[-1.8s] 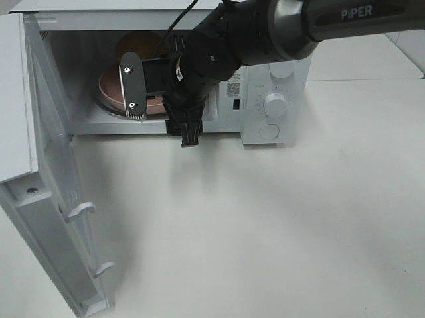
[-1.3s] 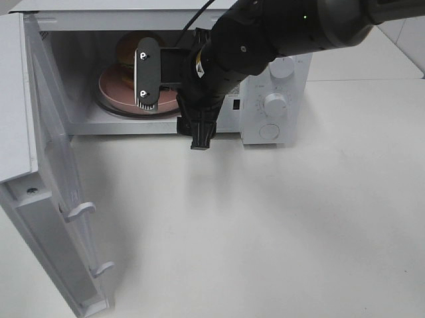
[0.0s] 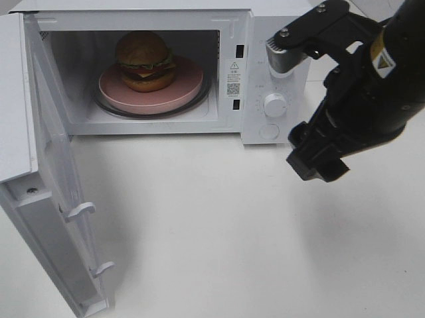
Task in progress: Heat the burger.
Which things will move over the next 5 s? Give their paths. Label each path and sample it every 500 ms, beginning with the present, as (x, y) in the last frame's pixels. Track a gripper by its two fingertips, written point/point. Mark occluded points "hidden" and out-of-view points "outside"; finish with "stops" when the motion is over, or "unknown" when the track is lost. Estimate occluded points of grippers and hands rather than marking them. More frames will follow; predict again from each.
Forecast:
right gripper: (294, 137)/(330, 106) (368, 140)/(409, 109) outside outside outside outside outside outside outside outside outside

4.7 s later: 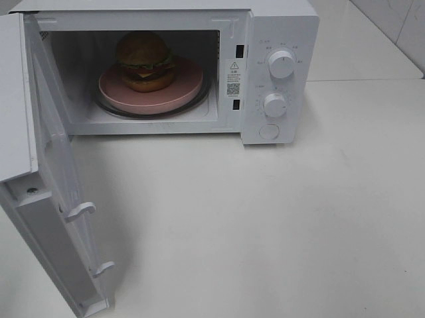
white microwave door: (44, 156) (44, 156) (44, 156) (44, 156) (44, 156) (44, 156) (80, 140) (117, 116) (131, 100) (134, 91) (135, 85)
left gripper: outside outside outside outside outside outside (63, 119)/(65, 123) (85, 113)/(87, 117) (124, 97)/(127, 101) (155, 81)/(159, 84) (179, 67)/(183, 70)

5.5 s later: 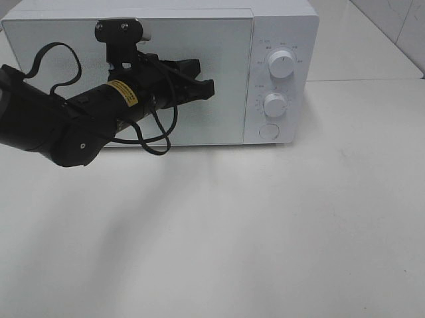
left gripper: (195, 64)/(199, 67) (189, 62)/(193, 65) (170, 133)/(173, 138) (112, 161)/(110, 168) (13, 172)/(12, 179) outside outside outside outside outside outside

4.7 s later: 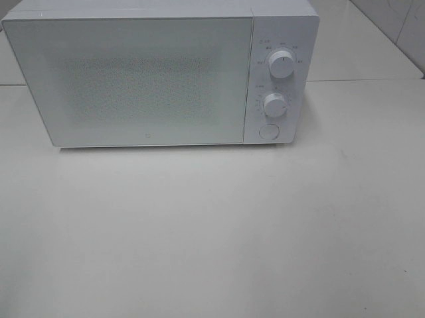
right gripper: outside outside outside outside outside outside (402, 71)/(424, 72) (356, 95)/(405, 93) (308, 126)/(364, 123) (287, 129)/(343, 126) (271, 124)/(327, 121)

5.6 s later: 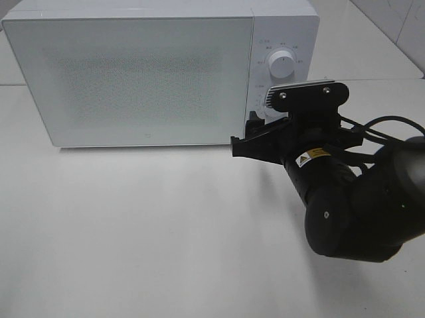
right gripper: (253, 118)/(307, 116) (254, 108)/(305, 107) (253, 103)/(302, 102) (250, 102)/(299, 101) (250, 108)/(297, 107) (256, 105)/(293, 105) (262, 105)/(286, 105) (262, 105)/(286, 105) (264, 101)/(286, 108) (269, 96)/(281, 114) (272, 95)/(275, 116)

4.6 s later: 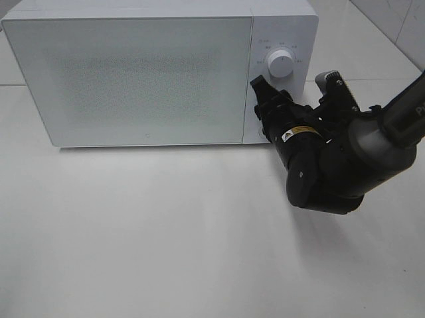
right gripper: (270, 95)/(280, 115) (272, 95)/(274, 117) (275, 94)/(271, 117) (276, 94)/(270, 117) (275, 94)/(269, 121) (267, 91)/(263, 137) (253, 86)/(259, 145) (265, 104)/(281, 152) (256, 153)/(277, 155) (292, 194)/(318, 166) outside

